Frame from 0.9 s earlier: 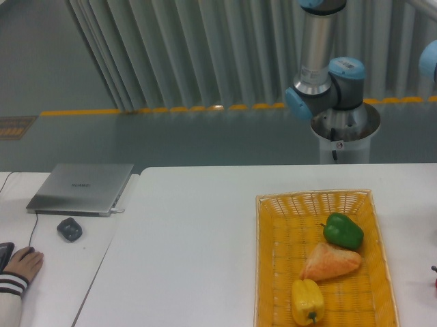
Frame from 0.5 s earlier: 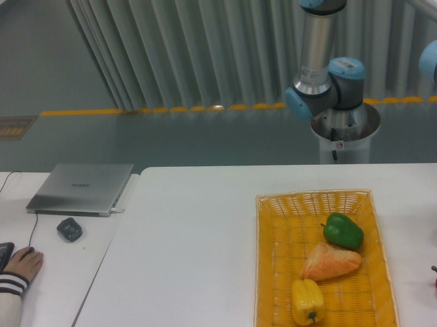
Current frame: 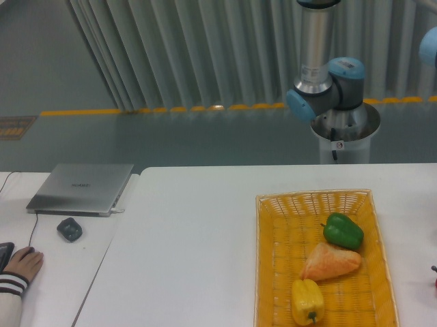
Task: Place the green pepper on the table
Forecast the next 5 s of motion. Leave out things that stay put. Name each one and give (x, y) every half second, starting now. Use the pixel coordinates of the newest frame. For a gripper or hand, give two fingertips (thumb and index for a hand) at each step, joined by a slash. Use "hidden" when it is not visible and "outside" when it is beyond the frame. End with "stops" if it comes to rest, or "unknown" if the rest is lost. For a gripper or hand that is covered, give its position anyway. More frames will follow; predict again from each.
green bell pepper: (343, 231) (343, 231) (343, 231) (343, 231) (343, 231) (343, 231) (343, 231) (343, 231) (342, 232) (341, 232) (348, 221)
gripper: outside outside (415, 191)/(387, 169) (355, 214)/(345, 188) (347, 231)/(347, 202) (344, 244)/(345, 213) (342, 246)/(344, 215) (347, 246)/(348, 215) (343, 249)/(344, 218) (341, 247)/(342, 223) (341, 233)/(342, 211)

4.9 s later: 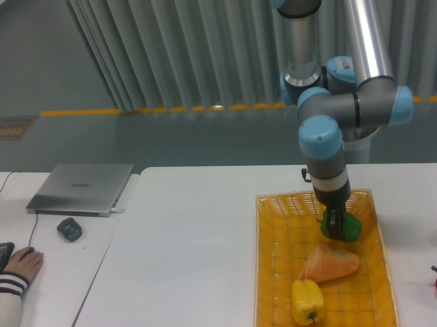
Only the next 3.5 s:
green bell pepper: (341, 225) (373, 206) hidden hidden hidden hidden hidden hidden
human hand: (13, 256)/(29, 247) (13, 256)/(29, 247) (13, 256)/(29, 247) (12, 255)/(27, 246) (9, 253)/(20, 245) (8, 252)/(18, 244) (10, 252)/(22, 243) (10, 252)/(23, 243)
gripper: (341, 240)/(342, 217) (370, 218)/(367, 197) outside outside outside outside outside outside

